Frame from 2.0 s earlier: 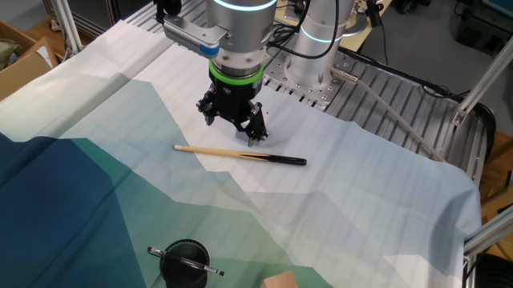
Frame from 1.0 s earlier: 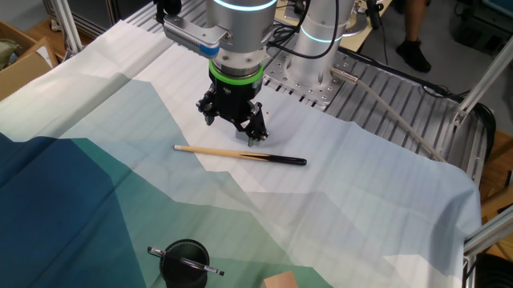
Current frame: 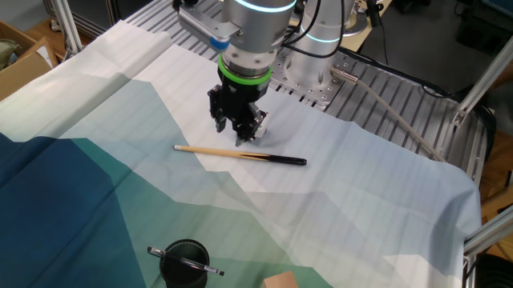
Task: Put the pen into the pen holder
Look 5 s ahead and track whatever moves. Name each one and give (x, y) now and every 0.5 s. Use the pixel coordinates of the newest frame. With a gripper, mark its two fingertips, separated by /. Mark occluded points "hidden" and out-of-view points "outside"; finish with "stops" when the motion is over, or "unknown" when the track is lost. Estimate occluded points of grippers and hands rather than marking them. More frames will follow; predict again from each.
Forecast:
gripper: (237, 143)/(223, 132) (231, 138)/(230, 137) (229, 139)/(229, 139) (218, 148)/(218, 148) (217, 166)/(217, 166) (219, 173)/(219, 173) (220, 182)/(220, 182) (220, 182)/(220, 182) (224, 184)/(224, 184) stops

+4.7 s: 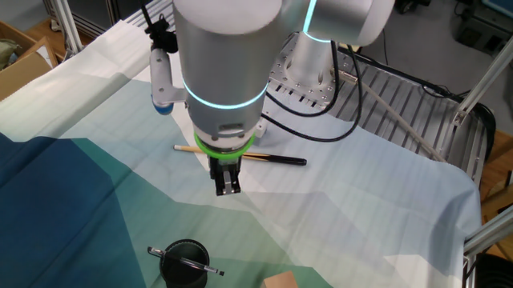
gripper: (224, 184)/(224, 184) (224, 182)/(224, 182) (225, 182)/(225, 182) (220, 187)/(220, 187) (205, 215)/(205, 215) (197, 226)/(197, 226) (187, 243)/(187, 243) (183, 255)/(183, 255) (186, 263)/(186, 263) (182, 269)/(182, 269) (184, 267)/(184, 267)

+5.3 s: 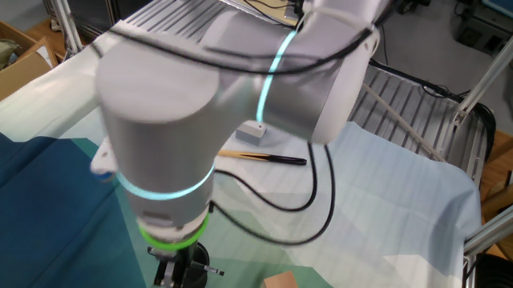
gripper: (181, 273)/(181, 273) (177, 272)/(180, 261) (175, 276)/(178, 265) (184, 270)/(187, 260) (186, 265)/(189, 254) (185, 268)/(190, 252) (185, 266)/(187, 256) (185, 270)/(189, 254) (184, 274)/(189, 254) (185, 270)/(188, 260) (185, 266)/(186, 262)

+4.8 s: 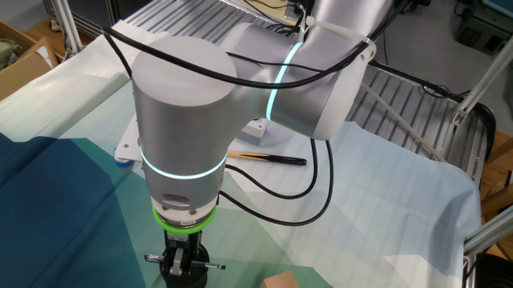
clear pen with black grip: (184, 262) (184, 259) (180, 251) (172, 251) (166, 250) (164, 252) (163, 252) (161, 252) (158, 252) (155, 252) (152, 252)
gripper: (185, 267)/(186, 262) (183, 260)/(184, 256) (176, 255)/(176, 251) (166, 258)/(167, 254) (165, 256)/(166, 253) (164, 258)/(164, 254) (164, 256)/(164, 253) (160, 258)/(161, 255) (158, 257)/(158, 253) (154, 257)/(154, 253) (152, 257)/(152, 254)

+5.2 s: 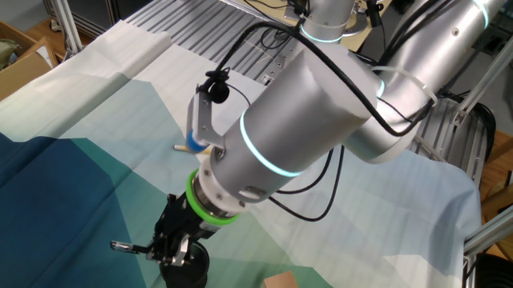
clear pen with black grip: (151, 252) (149, 250) (146, 249) (145, 248) (147, 246) (147, 244) (153, 249) (155, 250) (158, 251) (164, 251) (174, 250)
gripper: (152, 257)/(153, 253) (150, 256)/(150, 252) (148, 255)/(148, 251) (148, 253)/(148, 250) (148, 252)/(148, 248) (147, 250)/(147, 246) (153, 253)/(153, 249) (155, 248)/(156, 245) (158, 255)/(158, 251) (168, 255)/(168, 251) (175, 253)/(176, 249)

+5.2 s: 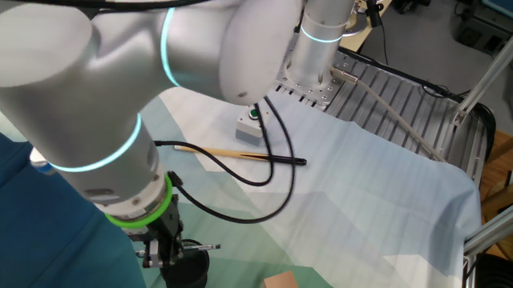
clear pen with black grip: (178, 250) (190, 247) (203, 245) (213, 243) (217, 240) (219, 240) (219, 239) (218, 243) (216, 249) (214, 254) (212, 258)
gripper: (183, 254)/(183, 250) (197, 251)/(198, 247) (209, 245)/(210, 242) (215, 247)/(215, 243) (221, 243)/(222, 240) (222, 243)/(223, 239) (222, 244)/(222, 241) (222, 247)/(222, 243) (213, 258)/(213, 254) stops

